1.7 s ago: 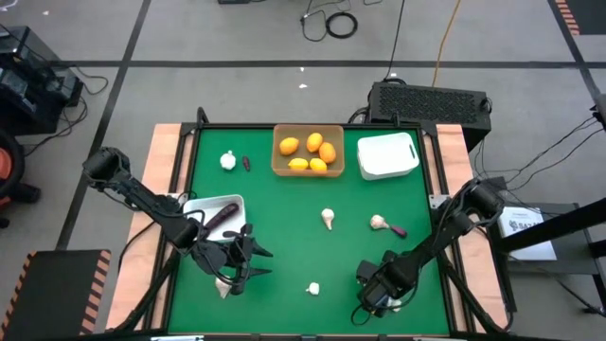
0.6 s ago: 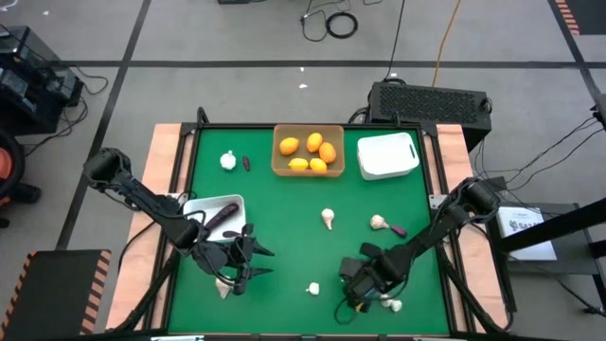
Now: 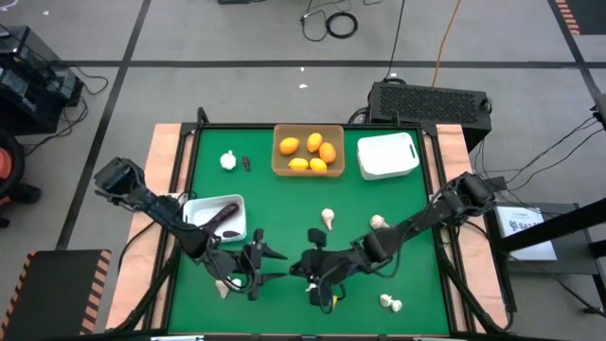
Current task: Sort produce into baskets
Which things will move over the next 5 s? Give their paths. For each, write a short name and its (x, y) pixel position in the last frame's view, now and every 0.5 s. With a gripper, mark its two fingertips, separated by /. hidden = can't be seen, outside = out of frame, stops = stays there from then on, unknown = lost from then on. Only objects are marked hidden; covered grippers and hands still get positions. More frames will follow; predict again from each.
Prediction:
small dark purple eggplant: (292, 270) (285, 266) (283, 266) (284, 267) (274, 260) (235, 225) hidden (210, 212) stops
robot's left gripper: (287, 260)/(287, 275) (290, 260)/(288, 276) (290, 262)/(289, 276) (290, 269)/(289, 274) (278, 260)/(277, 265) (236, 230)/(237, 233) (208, 224)/(211, 226) (200, 217)/(208, 223) (220, 199)/(229, 204) (239, 162)/(249, 165) (241, 164)/(250, 166)
robot's right gripper: (291, 273)/(291, 269) (280, 266)/(280, 262) (279, 266)/(279, 262) (279, 268)/(280, 262) (282, 273)/(283, 256) (291, 272)/(293, 254) (300, 276)/(301, 259) (307, 278)/(308, 261) stops

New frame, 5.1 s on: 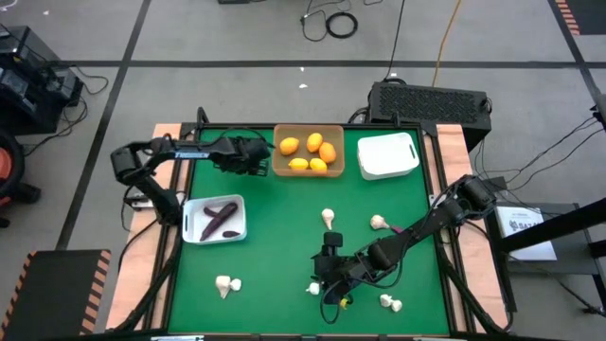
robot's left gripper: (240, 166)/(249, 167) (242, 163)/(251, 163) (243, 166)/(253, 166) (246, 166)/(251, 166) (248, 165)/(251, 165) (239, 161)/(242, 163) (217, 206)/(220, 208) (216, 221)/(218, 224) (217, 219)/(222, 227) (221, 214)/(226, 223) (245, 224)/(248, 234)
robot's right gripper: (311, 276)/(312, 259) (312, 276)/(312, 259) (314, 280)/(313, 263) (314, 280)/(313, 263) (313, 280)/(313, 263) (312, 279)/(313, 263) (308, 282)/(309, 265) (308, 282)/(309, 265) (308, 282)/(309, 265) (334, 266)/(338, 250) (384, 248)/(388, 233)

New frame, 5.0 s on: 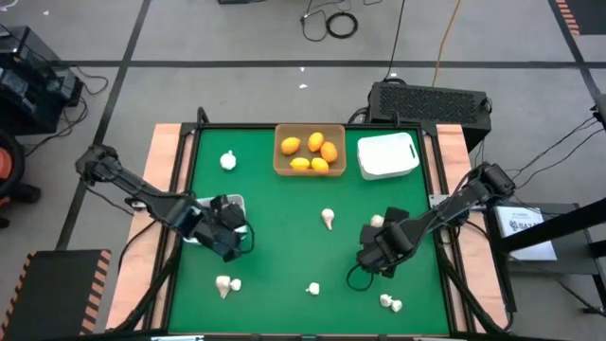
small purple eggplant: hidden hidden hidden hidden hidden hidden hidden (277, 227) (247, 227) (239, 223) (237, 223)
robot's left gripper: (245, 224)/(248, 234) (267, 241)/(266, 252) (272, 250)/(271, 261) (272, 252)/(271, 264) (272, 252)/(271, 264) (272, 252)/(271, 264) (262, 225)/(263, 235) (252, 199)/(255, 207) (247, 176)/(253, 183) (246, 179)/(252, 185) (247, 183)/(252, 190)
robot's right gripper: (384, 248)/(388, 233) (399, 237)/(404, 224) (395, 234)/(401, 221) (395, 233)/(401, 221) (399, 230)/(401, 224) (386, 230)/(387, 227) (334, 226)/(335, 223) (273, 226)/(274, 223) (238, 224)/(239, 221) (232, 222)/(234, 217) (235, 226)/(238, 215)

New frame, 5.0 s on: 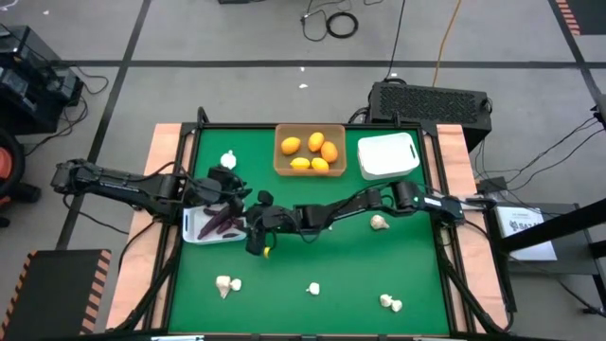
robot's left gripper: (247, 183)/(252, 190) (250, 213)/(252, 220) (247, 256)/(243, 265) (246, 285)/(243, 297) (238, 283)/(237, 294) (233, 279)/(232, 290) (232, 276)/(232, 287) (233, 278)/(233, 288) (233, 282)/(233, 283) (249, 272)/(249, 272) (305, 222)/(305, 222)
robot's right gripper: (235, 226)/(238, 215) (279, 250)/(280, 238) (303, 292)/(302, 279) (305, 302)/(305, 289) (305, 302)/(304, 288) (305, 302)/(304, 288) (305, 302)/(304, 288) (305, 302)/(304, 288) (305, 302)/(304, 288) (310, 302)/(310, 289) (326, 278)/(327, 266)

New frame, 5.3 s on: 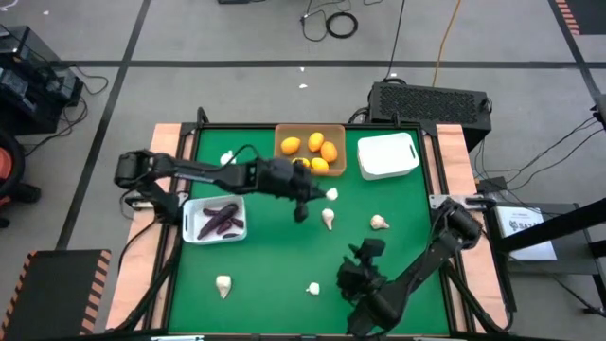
small white garlic bulb: (331, 194) (362, 167) (375, 159) stops
robot's left gripper: (325, 195)/(325, 195) (360, 167)/(360, 167) (376, 153)/(376, 153) (374, 156)/(375, 158) (362, 155)/(364, 160) (302, 155)/(304, 163) (278, 181)/(280, 190) (281, 231)/(282, 240) stops
robot's right gripper: (346, 254)/(351, 244) (387, 206)/(392, 198) (400, 184)/(405, 179) (393, 188)/(398, 183) (381, 212)/(384, 206) (366, 253)/(366, 246) (370, 287)/(372, 280) (383, 302)/(387, 292) (382, 305)/(390, 288) (383, 304)/(391, 289) (386, 303)/(391, 293)

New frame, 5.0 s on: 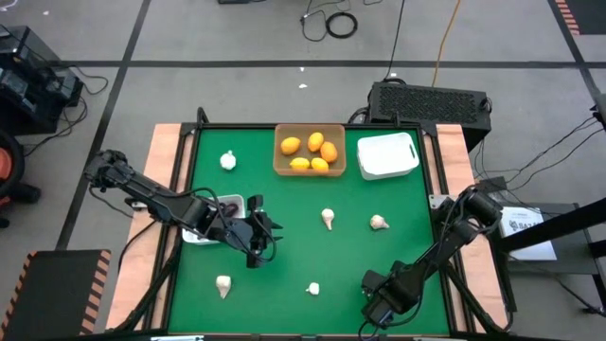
robot's left gripper: (283, 228)/(283, 237) (282, 228)/(283, 237) (274, 222)/(274, 232) (248, 190)/(251, 198) (255, 187)/(257, 195) (259, 189)/(260, 197) (260, 216)/(259, 225) (260, 224)/(260, 233) stops
robot's right gripper: (386, 303)/(391, 293) (376, 292)/(377, 286) (344, 237)/(345, 231) (354, 170)/(357, 165) (378, 153)/(382, 149) (379, 154)/(384, 148) (374, 161)/(380, 153) (354, 192)/(361, 185) (331, 217)/(338, 210) (327, 229)/(335, 222) (324, 229)/(332, 223)

